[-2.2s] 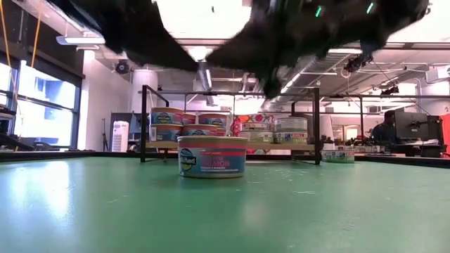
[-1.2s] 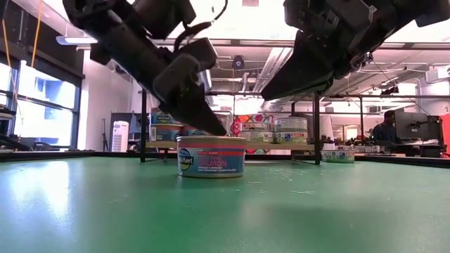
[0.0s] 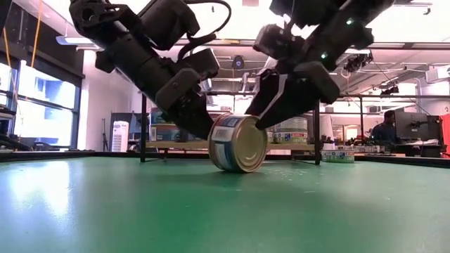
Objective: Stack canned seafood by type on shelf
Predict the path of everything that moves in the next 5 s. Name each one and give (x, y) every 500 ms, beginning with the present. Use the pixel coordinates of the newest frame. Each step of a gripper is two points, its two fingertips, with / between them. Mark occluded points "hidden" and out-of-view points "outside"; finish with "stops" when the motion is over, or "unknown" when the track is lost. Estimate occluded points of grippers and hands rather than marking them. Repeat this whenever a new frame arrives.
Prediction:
blue and pink salmon can: (238, 143) (238, 138) (222, 116) (203, 100) (201, 109) (201, 111) (202, 116) (222, 128) (237, 144) (237, 155) (215, 155)
robot's left gripper: (224, 144)/(224, 144) (211, 132)/(211, 132) (135, 79)/(135, 79) (113, 86)/(113, 86) (114, 85)/(114, 85) (114, 85)/(114, 85) (114, 85)/(114, 85) (114, 84)/(114, 84) (115, 84)/(115, 84) (116, 82)/(116, 82) (140, 66)/(140, 66)
robot's right gripper: (257, 128)/(245, 121) (247, 135)/(230, 128) (210, 87)/(208, 77) (194, 103)/(193, 91) (194, 110)/(195, 94) (194, 114)/(194, 100) (193, 110)/(195, 97) (195, 109)/(197, 96) (204, 97)/(204, 87) (246, 126)/(244, 125) (212, 148)/(213, 148)

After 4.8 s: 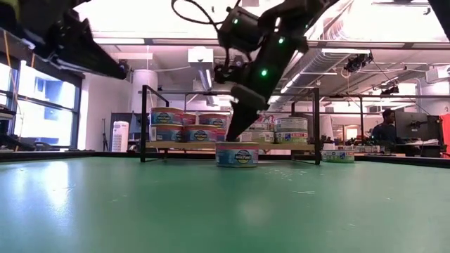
blue and pink salmon can: (237, 155) (181, 155) (161, 154) (173, 145) (182, 142) (181, 143) (164, 142) (168, 141) (175, 138) (188, 120) (201, 101)
robot's left gripper: (125, 76)/(125, 76) (153, 60)/(153, 60) (168, 124)/(168, 124) (155, 159)/(155, 159) (159, 154)/(159, 154) (187, 131)/(187, 131) (189, 131)/(189, 131) (165, 97)/(165, 97) (148, 99)/(148, 99) (132, 85)/(132, 85) (125, 85)/(125, 85)
robot's right gripper: (230, 140)/(231, 139) (164, 112)/(164, 112) (200, 111)/(200, 111) (203, 112)/(203, 112) (213, 124)/(213, 115) (198, 134)/(199, 127) (188, 113)/(190, 107) (174, 112)/(175, 111) (174, 129)/(172, 127) (192, 104)/(192, 93) (205, 92)/(206, 80)

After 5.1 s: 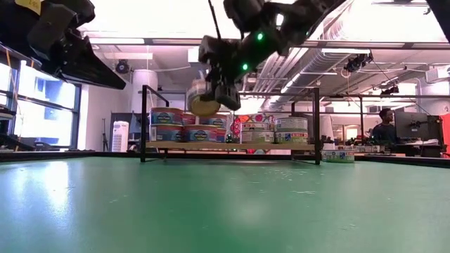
blue and pink salmon can: (203, 98) (201, 108) (201, 109) (201, 110) (201, 110) (200, 117) stops
robot's right gripper: (201, 96)/(201, 85) (198, 108)/(199, 96) (197, 111)/(198, 97) (197, 117)/(199, 99) (198, 113)/(199, 96) (197, 117)/(197, 101) (197, 113)/(200, 98) (249, 104)/(242, 100) (373, 135)/(376, 133) (341, 136)/(341, 136) (337, 144)/(337, 144)

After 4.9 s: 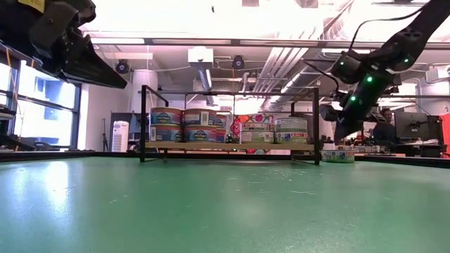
green tuna can: (338, 156) (338, 156) (359, 157) (390, 158) (370, 161) (326, 162) (264, 162) (202, 162) (191, 161) (193, 161) (196, 161)
robot's left gripper: (126, 84)/(126, 84) (127, 82)/(127, 82) (126, 83)/(126, 83) (126, 83)/(126, 83) (127, 81)/(127, 81) (139, 56)/(139, 56) (149, 51)/(149, 51) (184, 95)/(184, 95) (201, 149)/(201, 149) (199, 158)/(199, 158) (199, 161)/(199, 161)
robot's right gripper: (337, 141)/(337, 141) (341, 152)/(341, 152) (367, 157)/(367, 157) (399, 157)/(399, 157) (423, 159)/(423, 159) (284, 152)/(284, 152) (178, 74)/(178, 74) (246, 89)/(246, 89) (237, 102)/(239, 109) (226, 95)/(223, 95) (228, 108)/(223, 101)

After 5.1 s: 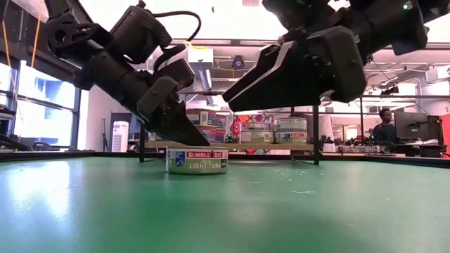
green tuna can: (197, 161) (183, 162) (185, 149) (196, 142) (207, 142) (208, 142) (207, 139) (229, 106) (256, 106) (258, 115) (257, 121)
robot's left gripper: (199, 159)/(199, 159) (204, 137)/(204, 137) (203, 161)/(203, 161) (199, 169)/(199, 169) (189, 167)/(189, 167) (192, 142)/(192, 142) (196, 142)/(196, 142) (149, 139)/(149, 139) (152, 130)/(152, 130) stops
robot's right gripper: (229, 108)/(223, 100) (228, 106)/(225, 105) (229, 106)/(225, 105) (220, 127)/(219, 113) (232, 123)/(225, 108) (233, 113)/(212, 103) (218, 139)/(198, 129) (229, 110)/(224, 105) (256, 103)/(255, 96) (257, 117)/(257, 110) (257, 123)/(255, 109)

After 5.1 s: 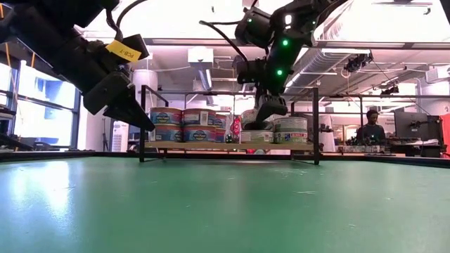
robot's left gripper: (154, 128)/(154, 128) (156, 126)/(156, 126) (163, 102)/(163, 102) (162, 67)/(162, 67) (117, 64)/(117, 64) (100, 46)/(100, 46) (101, 55)/(101, 55) (102, 61)/(102, 61) stops
robot's right gripper: (257, 123)/(255, 109) (259, 109)/(258, 100) (306, 59)/(294, 70) (354, 39)/(353, 41) (366, 43)/(366, 43) (369, 43)/(369, 43) (365, 58)/(365, 58) (360, 61)/(360, 61) stops

